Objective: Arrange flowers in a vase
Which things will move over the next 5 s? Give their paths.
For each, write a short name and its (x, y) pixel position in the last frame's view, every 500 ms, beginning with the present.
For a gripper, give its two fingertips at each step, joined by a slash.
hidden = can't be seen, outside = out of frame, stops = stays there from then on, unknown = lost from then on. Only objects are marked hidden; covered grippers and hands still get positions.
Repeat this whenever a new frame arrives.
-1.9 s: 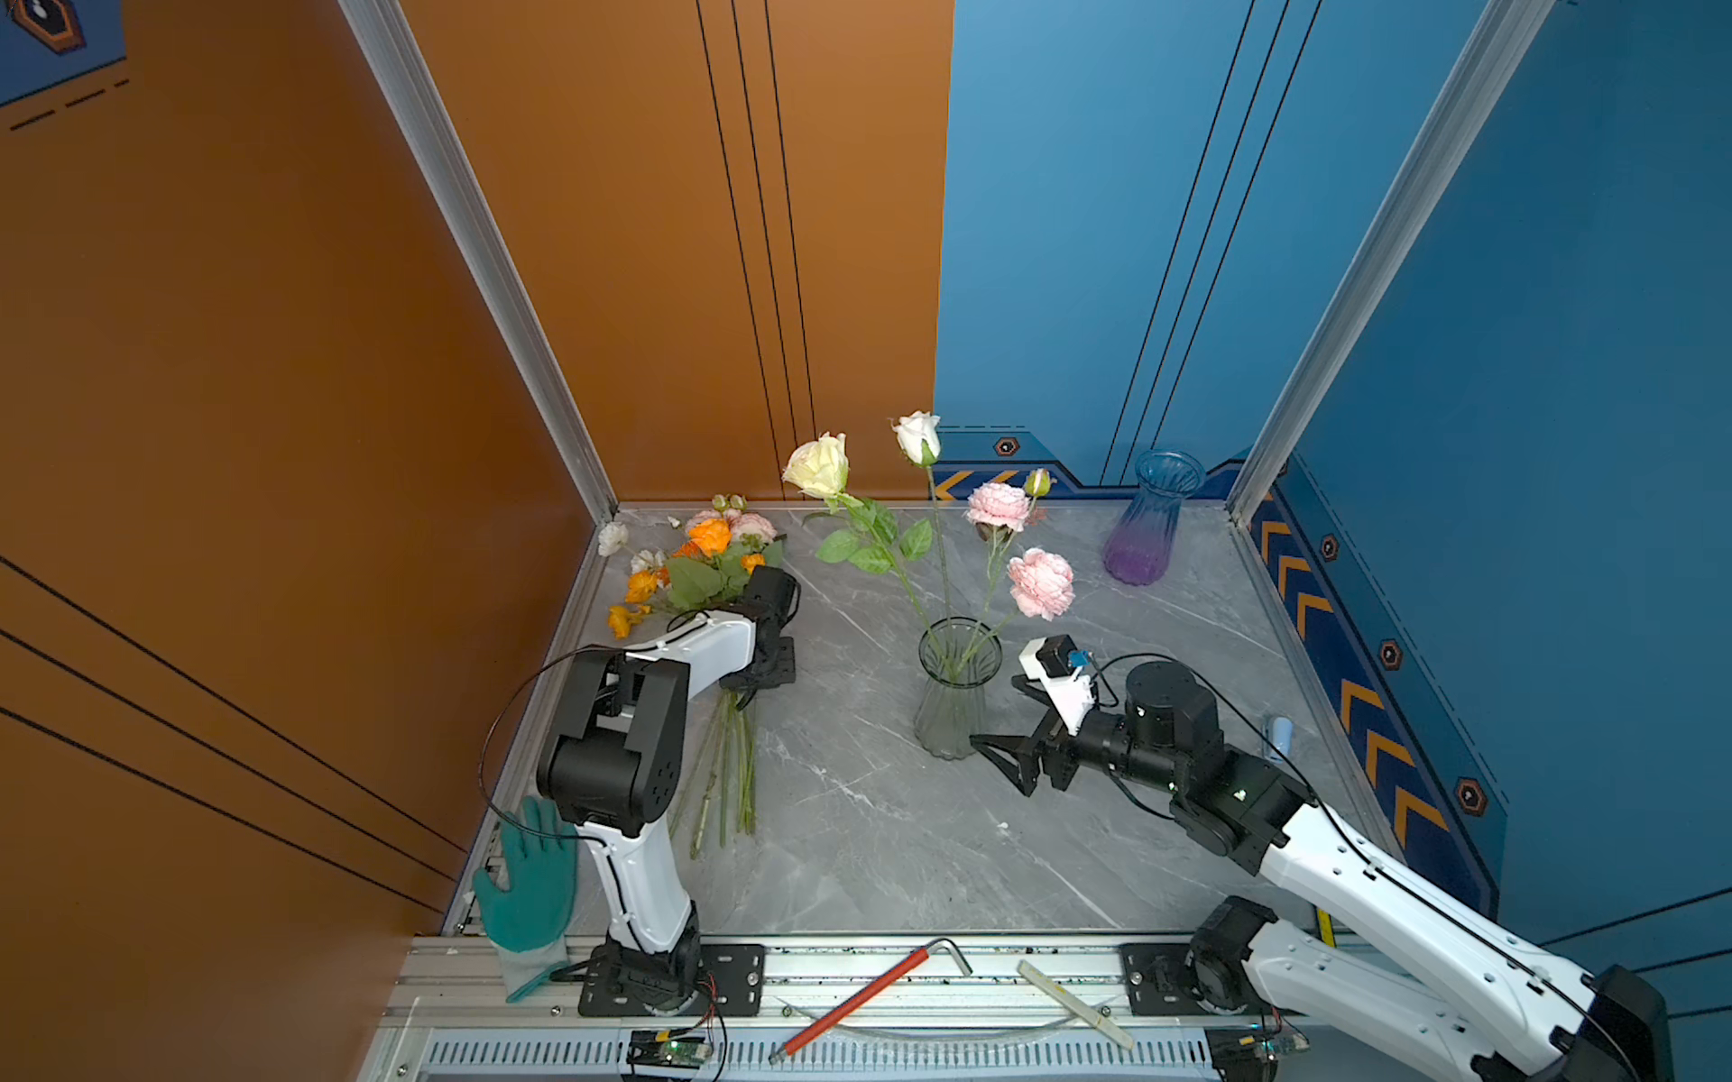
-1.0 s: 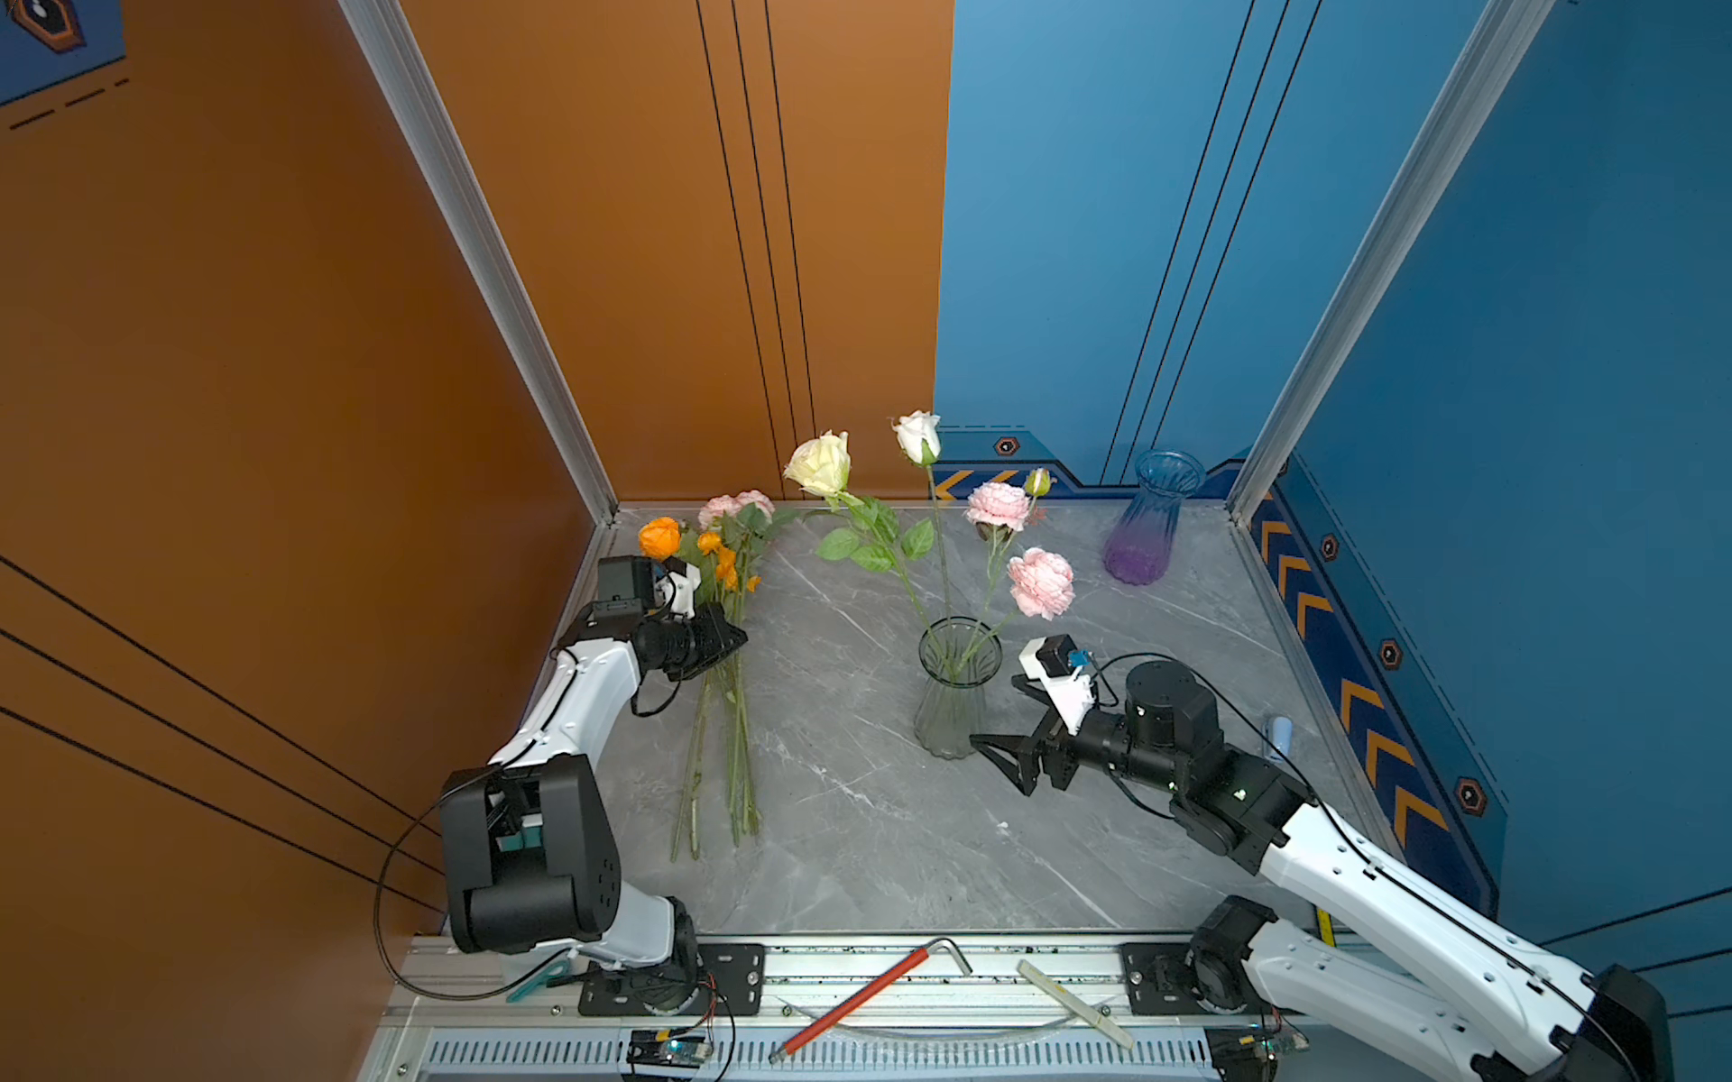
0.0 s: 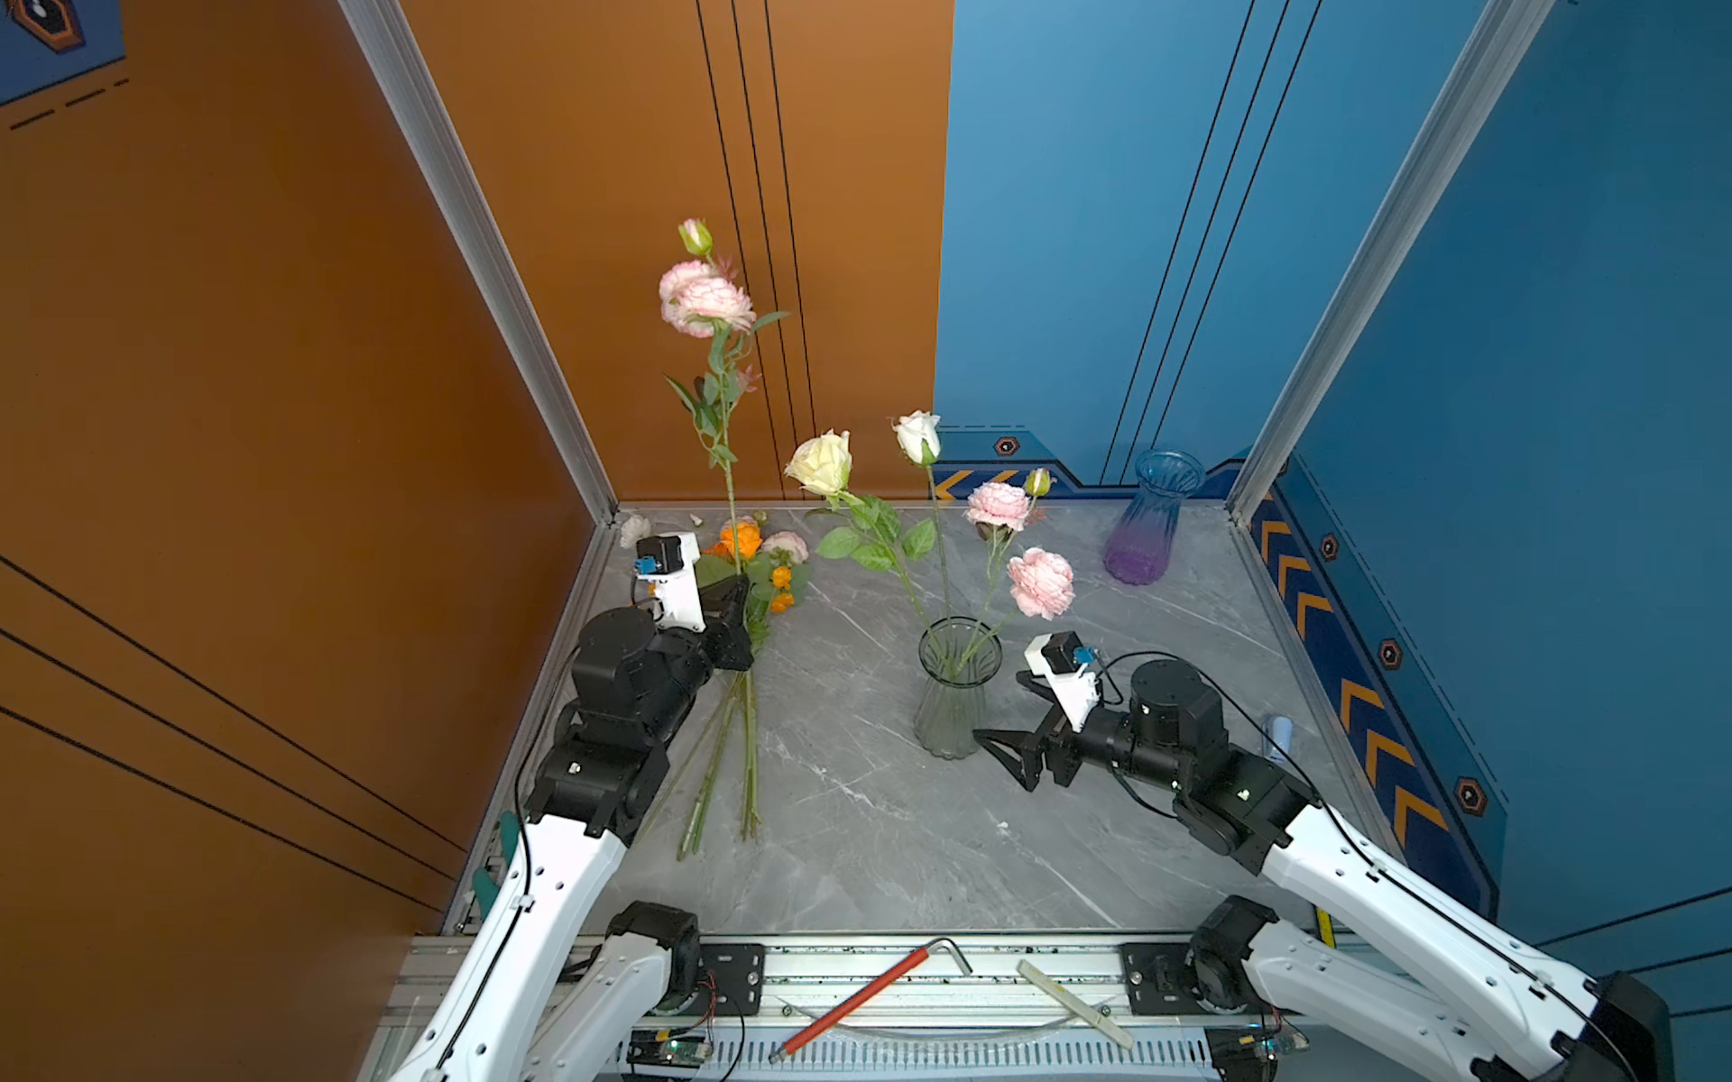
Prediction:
pink flower stem: (717, 384) (901, 275) (1067, 275) (1068, 346) (1047, 398) (1027, 450) (1016, 481) stops
yellow-orange poppy stem: (741, 638) (685, 638) stops
robot's left gripper: (740, 579)/(744, 579) (886, 537)/(890, 539) (1019, 529)/(1023, 532) (1011, 586)/(1014, 588) (980, 633)/(985, 636) (955, 644)/(973, 656) (901, 619)/(968, 678) (925, 632)/(968, 708) (863, 679)/(900, 759) stops
robot's right gripper: (976, 734)/(1017, 680) (1008, 701)/(1057, 660) (1024, 685)/(1075, 652) (1023, 687)/(1073, 654) (1020, 689)/(1069, 655) (1019, 690)/(1067, 656) (1008, 709)/(1055, 665) (988, 775)/(1038, 720) (946, 738)/(1000, 689) (915, 695)/(971, 650) (919, 682)/(958, 653)

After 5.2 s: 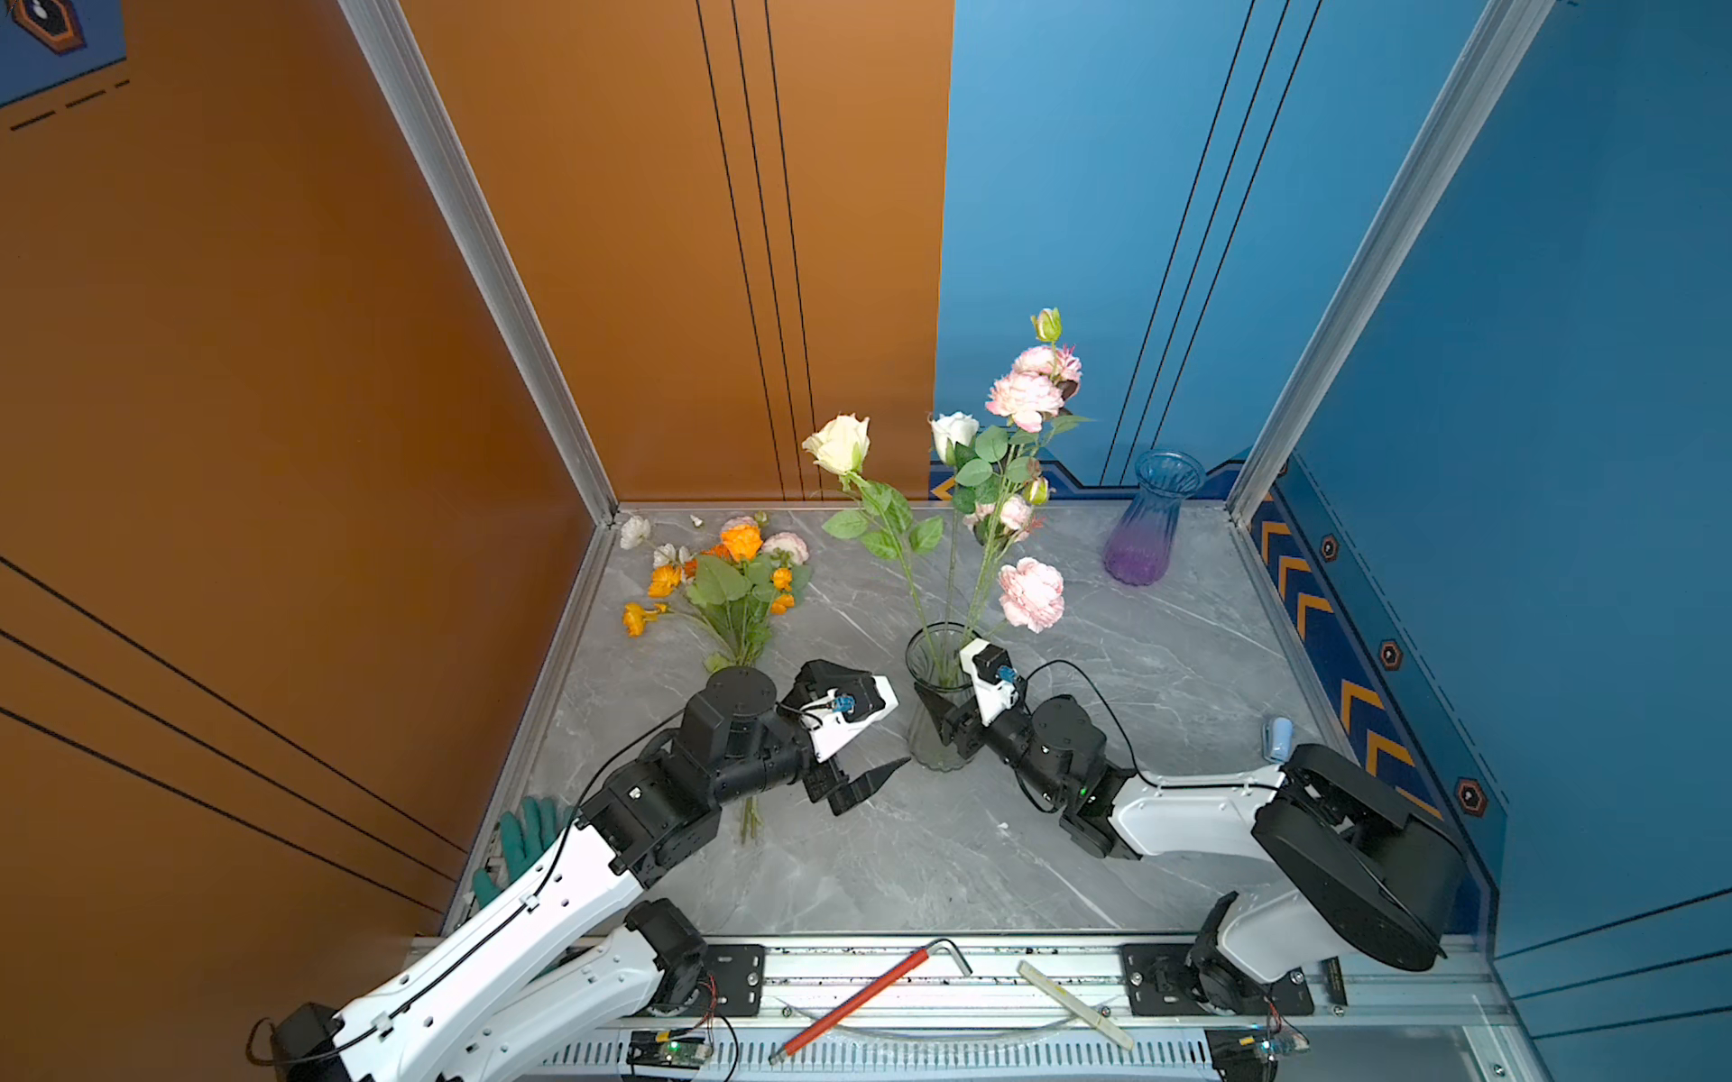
clear glass vase: (942, 695) (946, 649) (953, 573) (962, 524) (973, 517) stops
pink flower stem: (1009, 476) (1024, 438) (1064, 388) (1087, 362) stops
cream rose: (877, 525) (867, 495) (874, 436) (897, 386) (911, 372) stops
white rose: (953, 525) (951, 484) (981, 422) (1017, 383) stops
short pink flower stem: (1004, 576) (1013, 542) (1030, 485) (1039, 441) (1046, 430) stops
robot's left gripper: (869, 677)/(905, 757) (867, 679)/(903, 758) (859, 672)/(897, 749) (848, 657)/(889, 730) (850, 654)/(891, 728) (849, 654)/(890, 727) (838, 647)/(883, 717) stops
robot's right gripper: (918, 683)/(956, 654) (916, 675)/(953, 646) (943, 520)/(983, 507) (947, 492)/(983, 482) (962, 487)/(999, 478) (961, 496)/(1017, 483) (978, 553)/(1036, 539) (1095, 555)/(1165, 564) (1115, 538)/(1182, 546) (1127, 493)/(1190, 503) (1128, 481)/(1179, 488)

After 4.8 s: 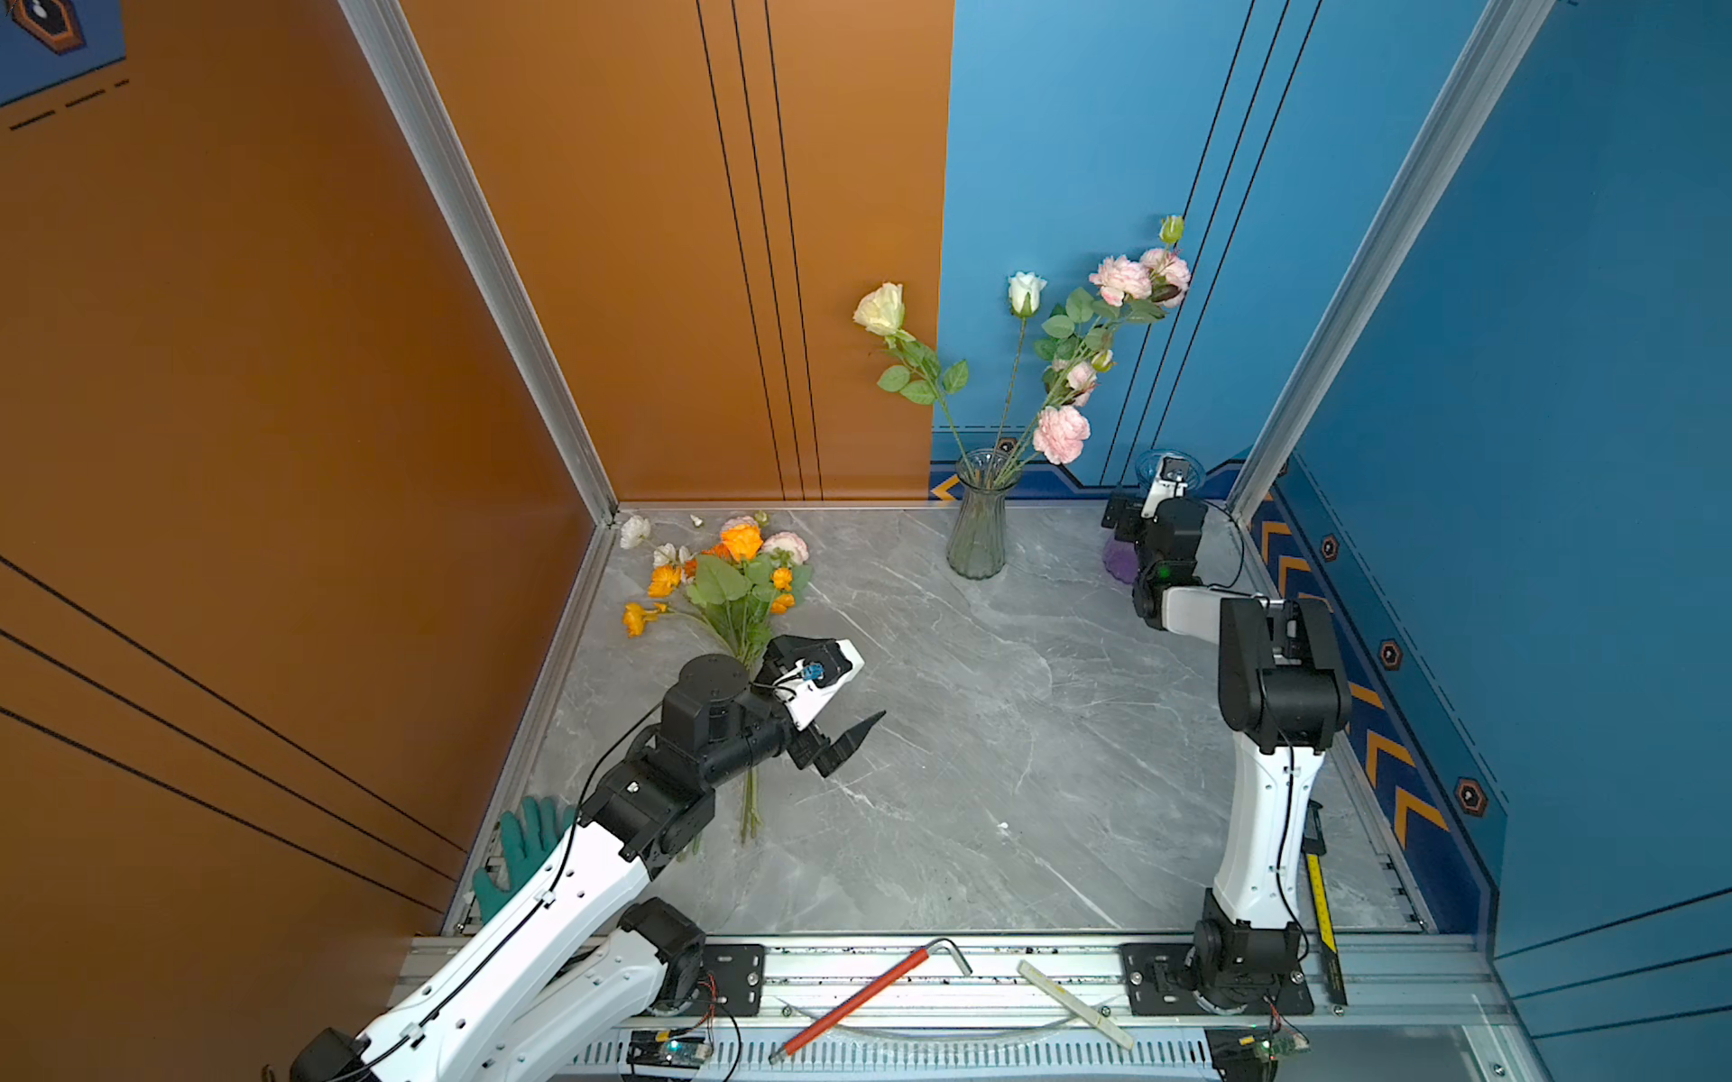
blue and purple vase: (1147, 519) (1139, 517) (1123, 557) (1039, 622) (1003, 649) (967, 676) (931, 703) stops
robot's left gripper: (834, 644)/(880, 711) (835, 644)/(881, 713) (835, 645)/(881, 714) (840, 655)/(884, 725) (819, 698)/(879, 746) (753, 722)/(826, 739) (752, 728)/(825, 743) (740, 723)/(815, 735) (692, 696)/(766, 694) (688, 712)/(720, 710) (695, 711)/(720, 714)
robot's right gripper: (1121, 483)/(1182, 492) (1127, 481)/(1171, 486) (1110, 519)/(1155, 521) (1016, 595)/(1061, 579) (934, 663)/(970, 634) (908, 692)/(941, 658) (904, 691)/(937, 658) (896, 694)/(946, 644) (917, 726)/(965, 674) (954, 714)/(996, 659) (964, 758)/(995, 683)

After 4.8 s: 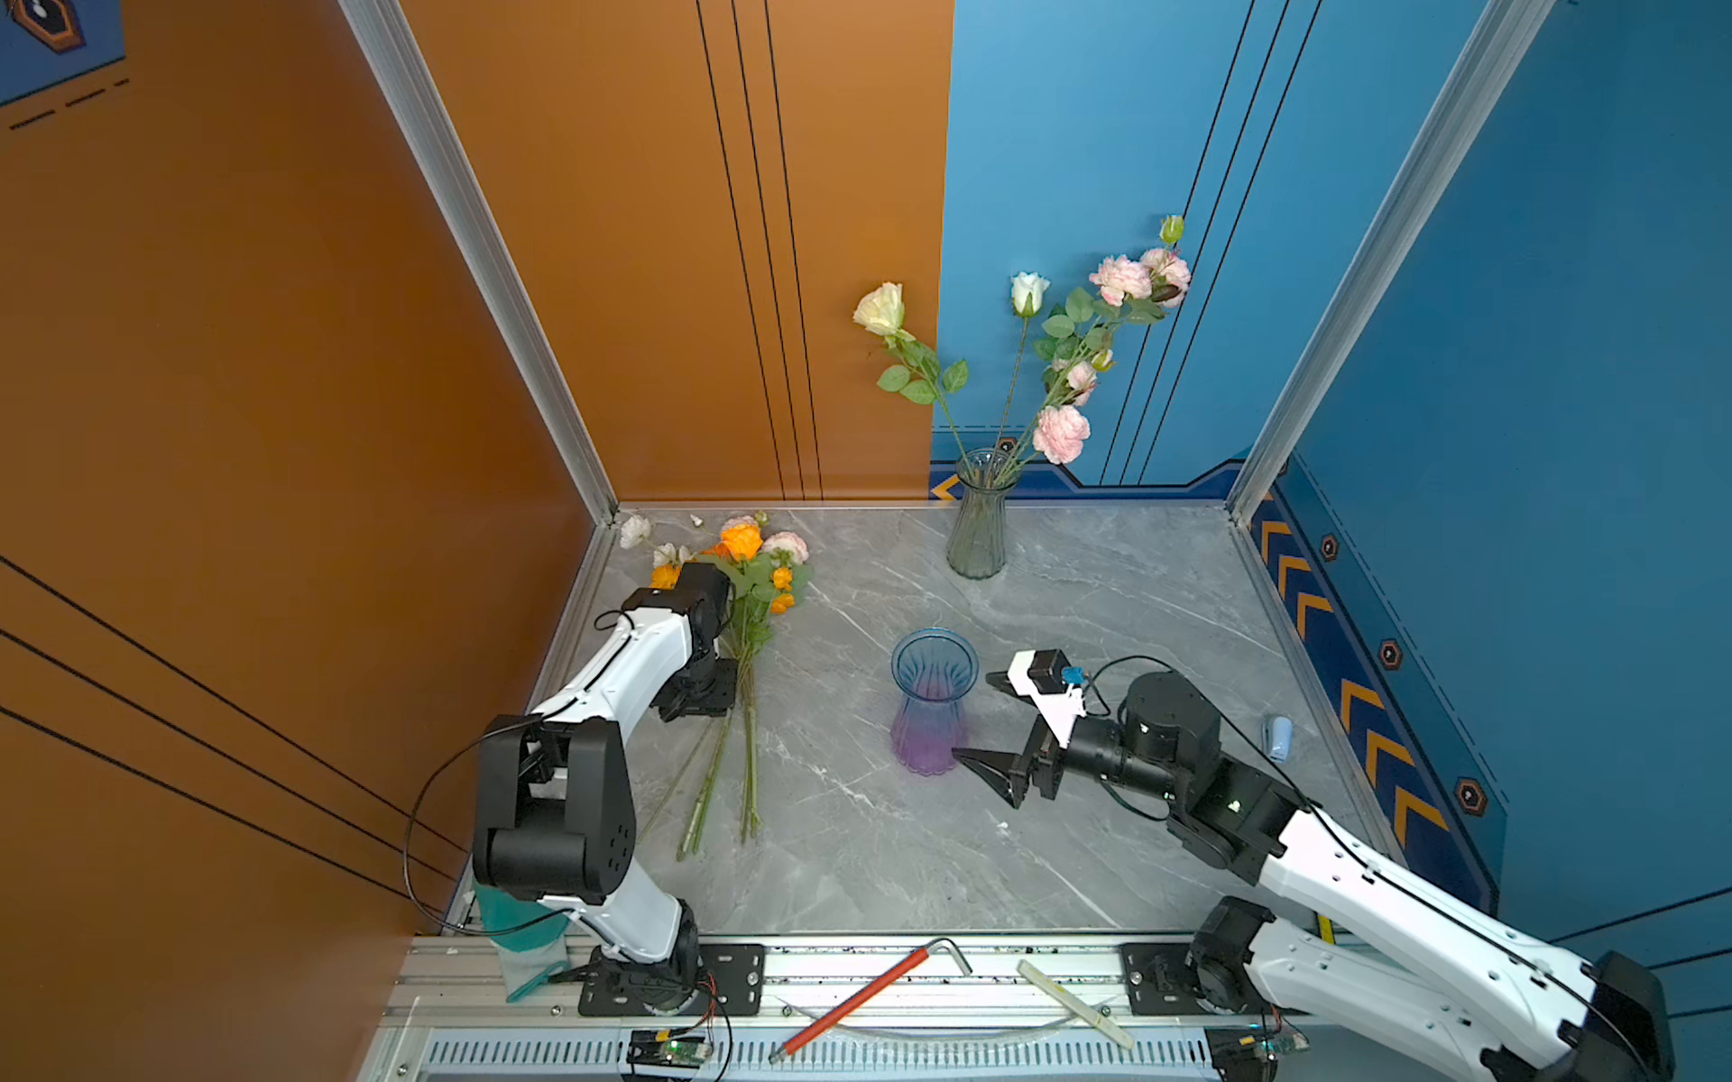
pink flower stem: (744, 633) (744, 633) (744, 633) (733, 622) (741, 608) (747, 596) (744, 552) (746, 531) (787, 386) (893, 250) (979, 325)
yellow-orange poppy stem: (685, 638) (685, 638) (685, 638) (690, 629) (727, 614) (749, 604) (803, 575) (852, 590) (863, 611) stops
robot's left gripper: (686, 712)/(714, 713) (701, 715)/(725, 718) (702, 718)/(721, 722) (711, 715)/(717, 716) (742, 686)/(745, 686) (762, 672)/(765, 671) (753, 634)/(757, 634) (749, 659)/(752, 658) (819, 615)/(822, 617) (942, 546)/(946, 549) (966, 569)/(969, 572)
robot's right gripper: (954, 752)/(986, 682) (956, 761)/(986, 687) (956, 763)/(985, 688) (956, 763)/(985, 688) (963, 753)/(997, 682) (954, 697)/(1001, 634) (965, 708)/(1018, 651) (967, 705)/(1020, 648) (983, 697)/(1037, 646) (993, 691)/(1048, 642) (997, 690)/(1053, 641)

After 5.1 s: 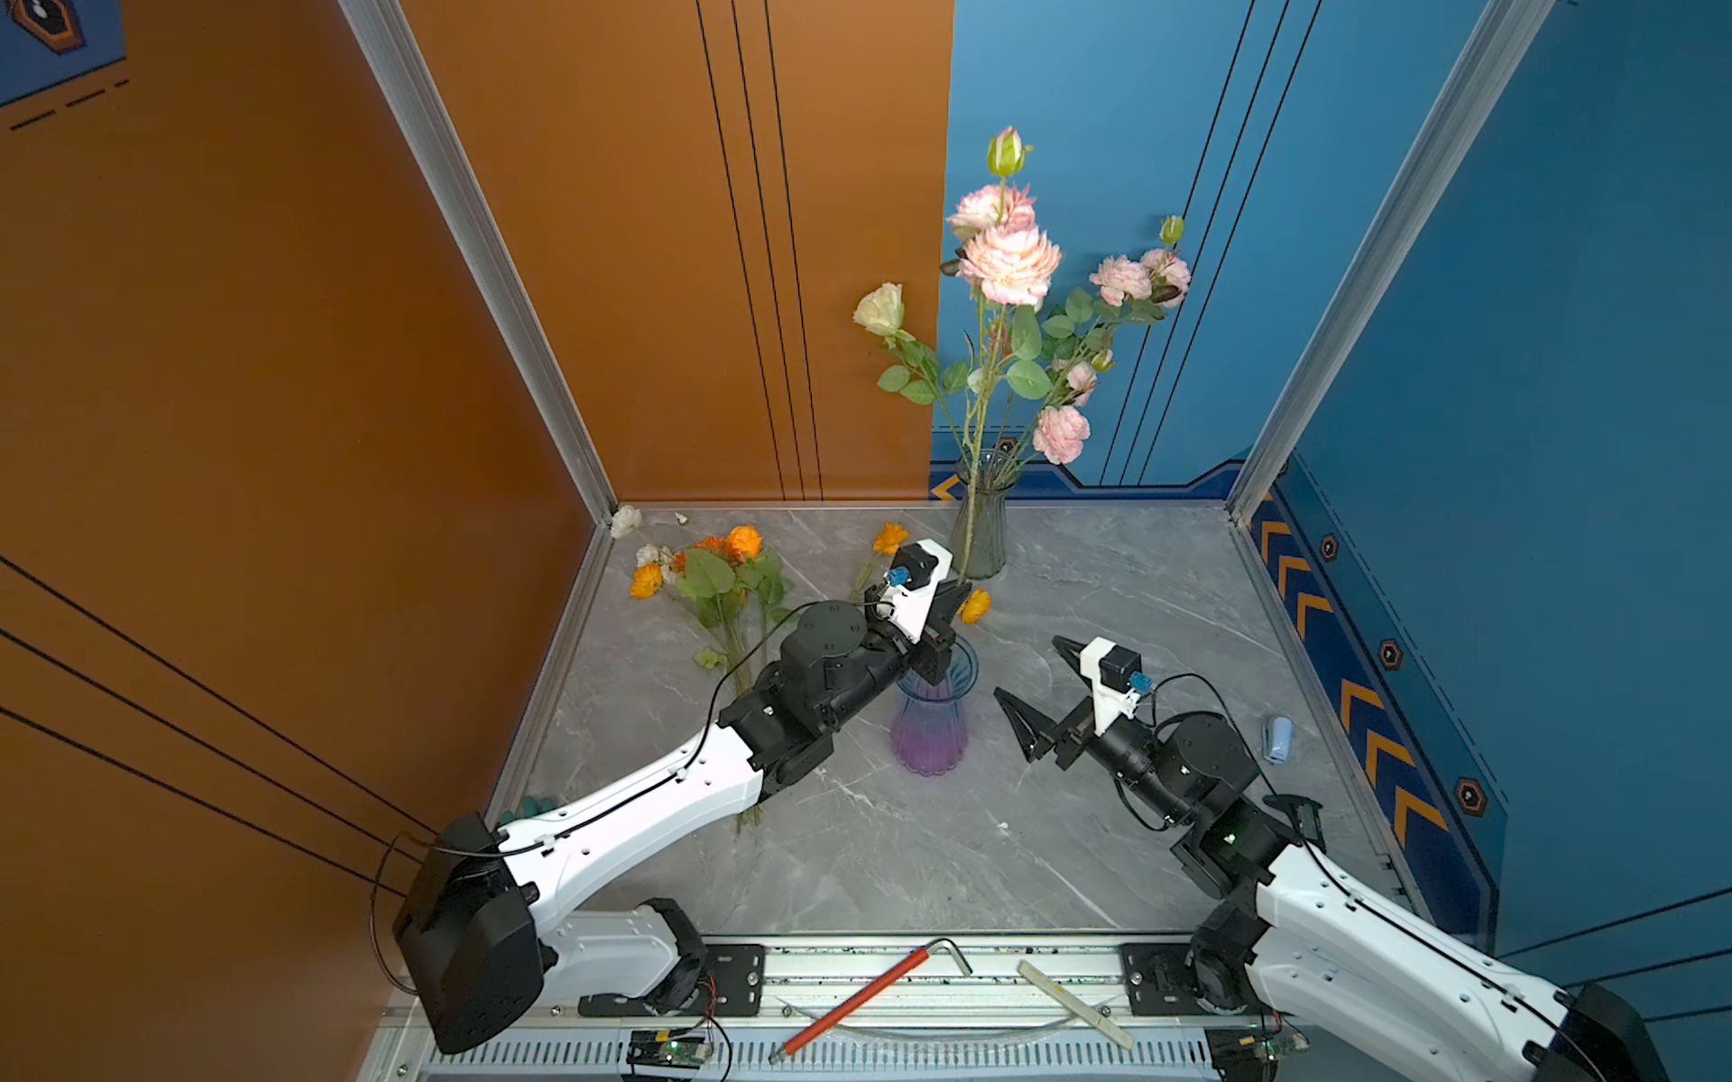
pink flower stem: (993, 346) (1004, 422) (982, 473) stops
yellow-orange poppy stem: (863, 611) (863, 611) (863, 611) (863, 611) (863, 611) (863, 611) (863, 611) (863, 611) (865, 590) (831, 531) (819, 459)
robot's left gripper: (966, 584)/(970, 587) (958, 631)/(961, 634) (936, 633)/(956, 649) (877, 601)/(922, 624) (804, 635)/(834, 644) (817, 632)/(842, 640) (820, 632)/(843, 639) (830, 629)/(843, 633) (836, 633)/(839, 634) (795, 593)/(799, 593) (779, 524)/(784, 524)
robot's right gripper: (998, 690)/(1053, 641) (997, 690)/(1053, 642) (996, 691)/(1051, 642) (994, 695)/(1047, 644) (962, 732)/(1012, 667) (967, 725)/(1020, 661) stops

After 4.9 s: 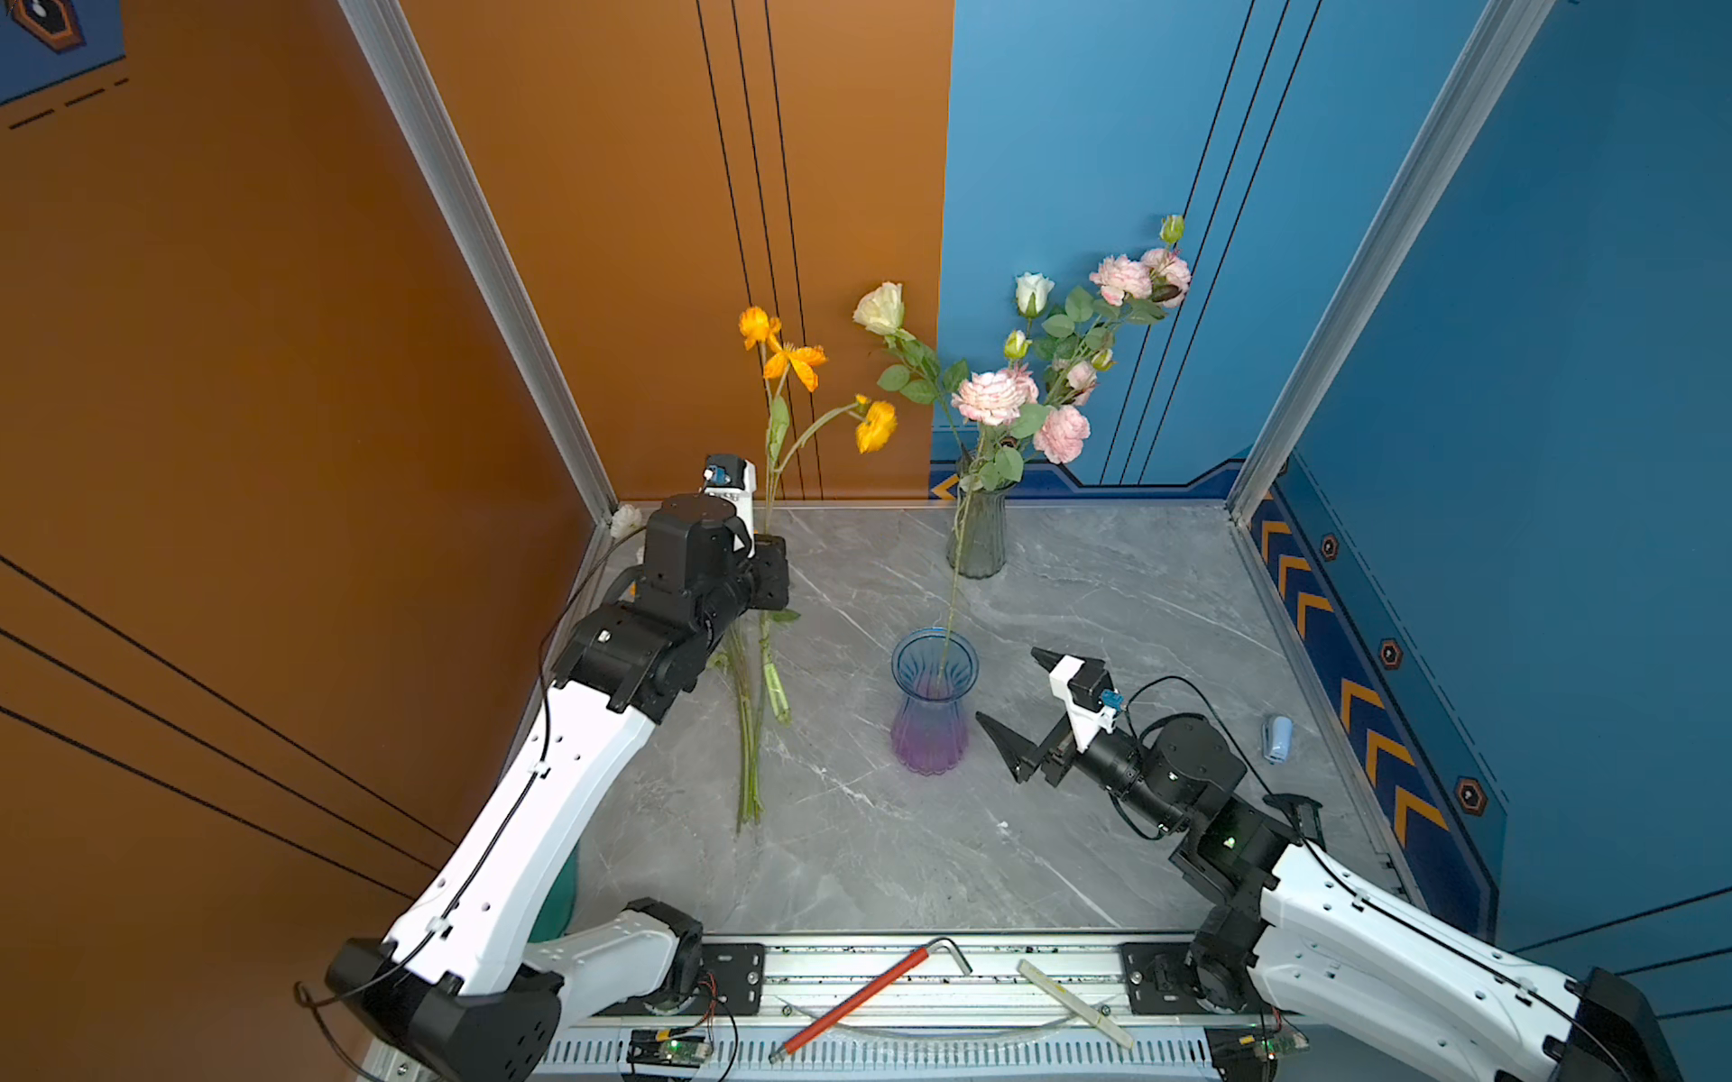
yellow-orange poppy stem: (798, 460) (900, 457) (1002, 455) (1018, 503) (1010, 556) (1004, 569) stops
robot's left gripper: (767, 542)/(771, 542) (893, 513)/(897, 514) (953, 541)/(957, 543) (960, 601)/(963, 604) (948, 630)/(951, 633) (944, 642)/(947, 644) (935, 640)/(947, 651) (901, 626)/(922, 641) (721, 646)/(740, 645) (750, 654)/(764, 653) (760, 646)/(777, 646)
robot's right gripper: (978, 715)/(1031, 655) (967, 728)/(1014, 664) (967, 728)/(1014, 664) (967, 728)/(1014, 664) (967, 728)/(1014, 664) (967, 729)/(1014, 664) (966, 731)/(1012, 665) (966, 731)/(1012, 665) (947, 762)/(988, 684) (928, 823)/(947, 728) (923, 834)/(937, 739)

